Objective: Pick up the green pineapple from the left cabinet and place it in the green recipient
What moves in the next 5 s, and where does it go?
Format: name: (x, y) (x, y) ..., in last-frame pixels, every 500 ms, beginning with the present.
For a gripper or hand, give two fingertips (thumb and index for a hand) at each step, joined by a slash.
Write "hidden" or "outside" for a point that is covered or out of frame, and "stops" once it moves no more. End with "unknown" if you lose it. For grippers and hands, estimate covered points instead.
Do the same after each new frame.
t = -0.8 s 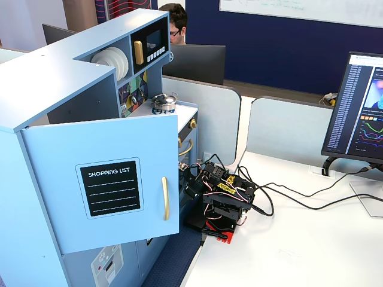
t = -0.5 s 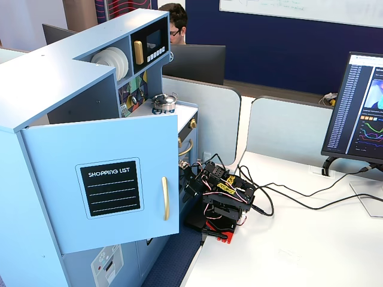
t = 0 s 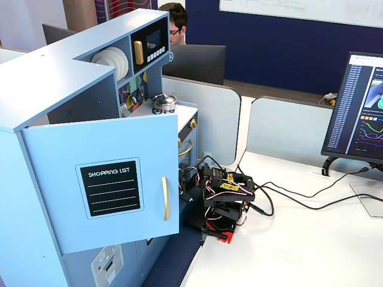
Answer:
green toy pineapple: hidden hidden hidden hidden hidden hidden hidden hidden hidden (138, 113) (123, 112)
black robot gripper: (156, 199)/(154, 200) (146, 193)/(142, 197) (136, 187)/(131, 194) (127, 183)/(121, 191) (120, 184)/(115, 191) (113, 185)/(109, 191) (110, 185)/(107, 190) (129, 177)/(126, 182) (141, 155)/(138, 159) (141, 126)/(137, 130) (126, 115)/(121, 119)

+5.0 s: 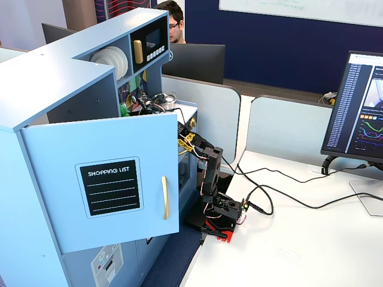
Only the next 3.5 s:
black robot gripper: (126, 115)/(121, 119) (124, 126)/(117, 133) (125, 124)/(117, 133) (144, 154)/(138, 159) (162, 184)/(159, 186) (168, 198)/(165, 198) (170, 206)/(168, 204) (170, 206)/(168, 204)
human hand: outside (170, 41)/(171, 36) (174, 38)/(178, 35) (175, 36)/(177, 32) (177, 33)/(176, 29) (176, 35)/(173, 27) stops

